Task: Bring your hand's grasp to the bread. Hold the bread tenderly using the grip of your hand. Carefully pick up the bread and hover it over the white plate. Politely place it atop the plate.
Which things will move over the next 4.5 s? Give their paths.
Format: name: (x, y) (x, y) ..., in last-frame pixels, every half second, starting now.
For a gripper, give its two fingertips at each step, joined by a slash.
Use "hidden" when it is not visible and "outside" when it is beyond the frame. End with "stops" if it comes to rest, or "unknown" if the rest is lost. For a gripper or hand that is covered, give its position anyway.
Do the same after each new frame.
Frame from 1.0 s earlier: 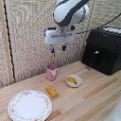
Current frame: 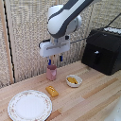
golden bread loaf: (52, 91) (52, 91) (52, 91) (53, 91) (53, 91) (53, 86) (49, 77) (43, 78) (38, 89) (32, 101)
gripper: (61, 61)/(51, 63) (58, 68)/(48, 71) (57, 77)/(47, 81) (57, 86)/(48, 89) (58, 89)/(50, 92) (56, 87)/(50, 90) (54, 73)/(47, 75) (46, 73)/(38, 75) (38, 85)/(30, 88) (34, 99)/(25, 102)

